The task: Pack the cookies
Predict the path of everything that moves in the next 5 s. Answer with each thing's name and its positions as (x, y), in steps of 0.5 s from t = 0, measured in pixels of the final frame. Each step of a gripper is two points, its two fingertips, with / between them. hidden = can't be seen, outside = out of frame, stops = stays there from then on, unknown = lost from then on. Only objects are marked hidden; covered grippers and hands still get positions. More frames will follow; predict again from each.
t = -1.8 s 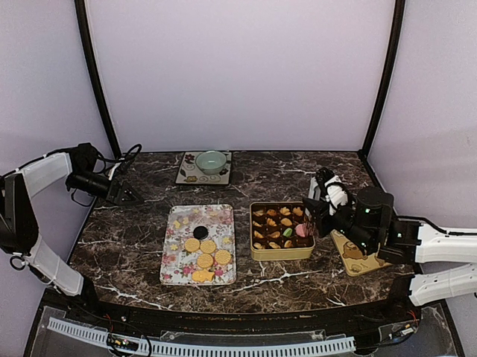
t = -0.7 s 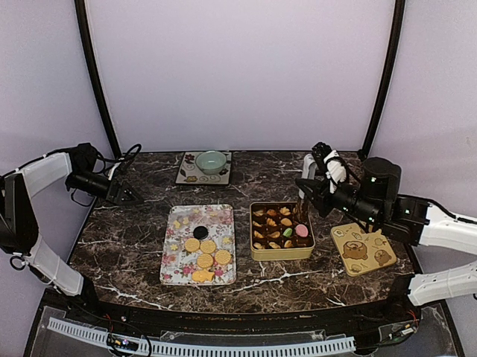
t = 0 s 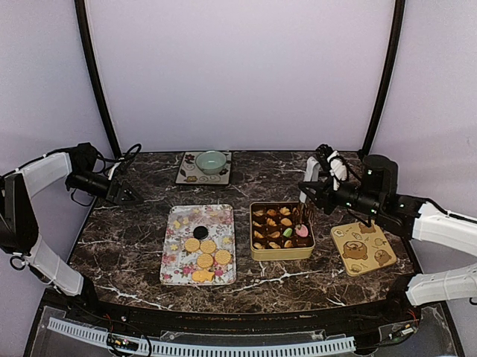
white-handled metal tongs: (307, 193) (309, 197) (308, 199) (308, 198) (311, 190) (310, 202) (305, 210) (304, 207) (269, 188) (216, 205) (206, 218)
pink round cookie: (302, 231) (302, 231) (302, 231) (302, 229) (305, 223) (306, 236) (306, 240) (303, 242) stops
robot's right gripper: (299, 185)/(307, 177) (301, 188)/(308, 181) (301, 190)/(305, 185) (300, 187)/(304, 182) (304, 180)/(307, 174) (302, 196)/(305, 190) (296, 204)/(298, 198) (295, 204)/(298, 194) (268, 173)/(271, 168) (201, 189)/(206, 189) (198, 204)/(209, 206)

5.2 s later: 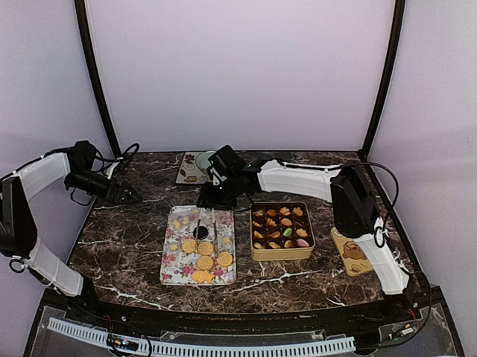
pink round cookie: (303, 242) (303, 242) (303, 242) (303, 242) (303, 242) (300, 241) (294, 239) (289, 237) (290, 235) (291, 233) (292, 230)
yellow cookie tin: (282, 231) (282, 231) (282, 231) (282, 231) (282, 231) (279, 229) (274, 227) (270, 225) (271, 223) (272, 221) (273, 219)
yellow bear-print lid: (363, 247) (363, 247) (363, 247) (363, 247) (363, 247) (348, 248) (333, 249) (329, 249) (332, 255) (337, 262) (341, 269)
robot's left gripper: (131, 199)/(141, 201) (131, 200)/(142, 202) (158, 192)/(165, 198) (243, 206)/(245, 220) (293, 236)/(289, 261) (287, 226)/(283, 255) (278, 219)/(274, 250) (272, 222)/(262, 254) (279, 216)/(267, 246) (283, 212)/(272, 242) (282, 240)/(266, 269)
robot's right gripper: (198, 205)/(210, 207) (197, 198)/(223, 202) (313, 164)/(339, 175) (366, 208)/(390, 219) (365, 223)/(386, 233) (349, 228)/(368, 236) (334, 234)/(354, 241) (332, 200)/(351, 207) (308, 217)/(327, 218) (312, 227)/(336, 231) (345, 224)/(368, 234)

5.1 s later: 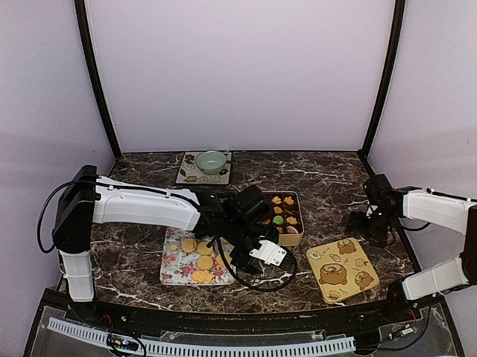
yellow bear-print lid: (342, 270) (319, 284) (299, 294) (293, 295) (289, 296) (287, 297) (283, 294) (277, 292) (276, 291) stops
robot's left gripper: (277, 246)/(261, 272) (256, 252)/(243, 277) (256, 256)/(242, 280) (262, 271)/(245, 294) (263, 272)/(248, 293) (262, 273)/(249, 292) (261, 273)/(248, 292) (249, 272)/(237, 290) stops
robot's right gripper: (346, 232)/(370, 242) (332, 237)/(351, 248) (296, 261)/(316, 272) (318, 276)/(337, 289) (306, 299)/(328, 310) (306, 307)/(328, 317) (298, 306)/(322, 315) (298, 280)/(312, 296) (302, 281)/(318, 295) (308, 303)/(330, 313) (290, 302)/(310, 315)

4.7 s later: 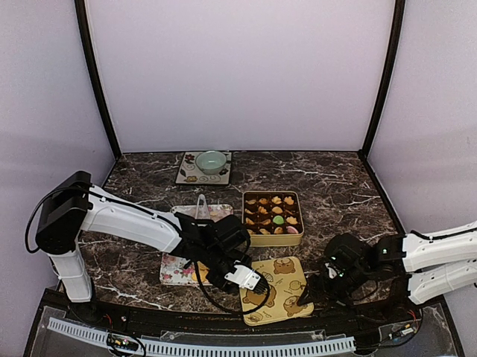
white-handled metal tongs: (203, 224) (203, 224) (203, 224) (197, 217) stops
yellow bear-print lid: (276, 291) (275, 285) (275, 280) (275, 280) (276, 281) (280, 284) (284, 286) (284, 287) (280, 292) (279, 295) (275, 295)
floral tray with cookies: (198, 244) (198, 244) (198, 244) (194, 235) stops
robot's left gripper: (249, 272)/(237, 291) (251, 272)/(239, 290) (249, 270)/(239, 288) (240, 255)/(232, 273) (240, 251)/(234, 269) (243, 263)/(240, 273) (245, 265)/(242, 276) stops
robot's right gripper: (298, 303)/(321, 313) (283, 298)/(300, 313) (298, 266)/(308, 283) (313, 282)/(332, 295) (300, 274)/(317, 288) (302, 257)/(312, 275) (304, 261)/(316, 277) (309, 279)/(327, 291) (295, 295)/(315, 303) (298, 302)/(319, 311) (286, 309)/(309, 316)

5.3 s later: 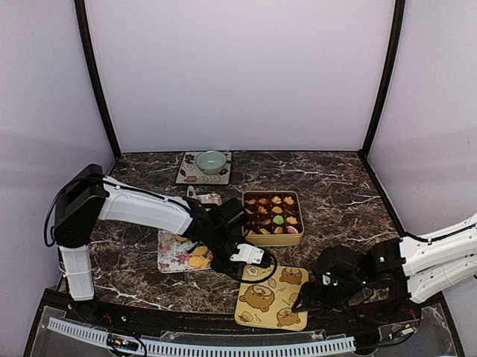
yellow bear-print lid: (274, 296) (271, 293) (269, 288) (270, 282) (269, 276) (269, 276) (272, 279) (275, 280) (276, 280) (274, 287) (273, 290)
robot's left gripper: (245, 261)/(239, 277) (233, 278)/(225, 296) (232, 286)/(225, 302) (233, 286)/(226, 302) (231, 285)/(224, 301) (235, 285)/(228, 301) (235, 285)/(228, 300) (239, 286)/(232, 301) (232, 272)/(226, 286) (241, 277)/(235, 291) (236, 287)/(229, 300)
robot's right gripper: (293, 310)/(317, 317) (279, 306)/(301, 316) (284, 298)/(300, 312) (288, 286)/(302, 300) (289, 283)/(301, 295) (289, 265)/(291, 278) (297, 281)/(311, 294) (301, 289)/(320, 300) (303, 268)/(322, 279) (287, 276)/(308, 282) (293, 283)/(314, 291)

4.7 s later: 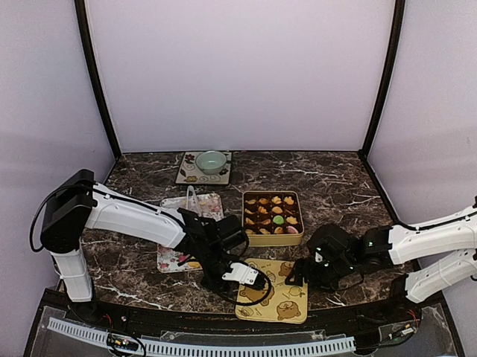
yellow bear-print lid: (273, 290) (273, 291) (274, 292) (274, 291) (275, 291) (273, 285) (269, 277) (269, 277) (269, 277) (261, 281) (251, 285)
robot's left gripper: (238, 284)/(231, 297) (236, 287)/(229, 300) (236, 287)/(230, 300) (237, 288)/(231, 300) (237, 290)/(232, 301) (239, 289)/(234, 299) (256, 282)/(251, 293) (239, 259)/(233, 277) (227, 271)/(223, 284) (234, 272)/(230, 285) (249, 266)/(245, 280)
robot's right gripper: (286, 282)/(307, 288) (296, 300)/(318, 306) (281, 311)/(304, 317) (281, 316)/(305, 323) (282, 311)/(302, 323) (290, 292)/(306, 307) (278, 256)/(290, 273) (296, 244)/(313, 258) (289, 258)/(310, 266) (280, 265)/(300, 273) (267, 270)/(286, 277)

